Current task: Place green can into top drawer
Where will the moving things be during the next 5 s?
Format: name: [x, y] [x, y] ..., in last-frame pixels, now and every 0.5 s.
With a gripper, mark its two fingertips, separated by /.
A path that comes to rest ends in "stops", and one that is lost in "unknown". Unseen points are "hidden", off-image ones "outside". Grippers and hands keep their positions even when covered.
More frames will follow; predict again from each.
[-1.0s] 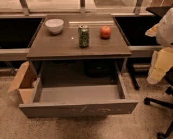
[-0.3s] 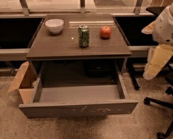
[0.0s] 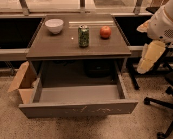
robot gripper: [140, 71]/[138, 29] [130, 66]/[131, 28] [121, 62]/[125, 27] [110, 55]/[114, 23] [98, 47]/[103, 19] [89, 42]/[94, 17] [84, 40]/[91, 19] [80, 39]/[88, 21] [78, 37]/[84, 25] [77, 34]/[82, 23] [77, 34]/[81, 22]

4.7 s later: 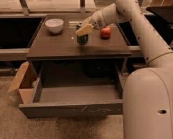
green can: [82, 34] [82, 34] [82, 34] [80, 41] [76, 60] [76, 66] [76, 73] [77, 79] [79, 86] [81, 88] [82, 87]
robot gripper: [77, 33]/[81, 23] [77, 34]/[81, 22] [77, 35]/[81, 22] [75, 42]/[79, 28] [70, 61]/[74, 48] [71, 67]/[74, 55] [71, 74]/[73, 62] [72, 81]/[74, 69] [75, 89]/[76, 77] [77, 90]/[78, 79] [77, 90]/[78, 78]

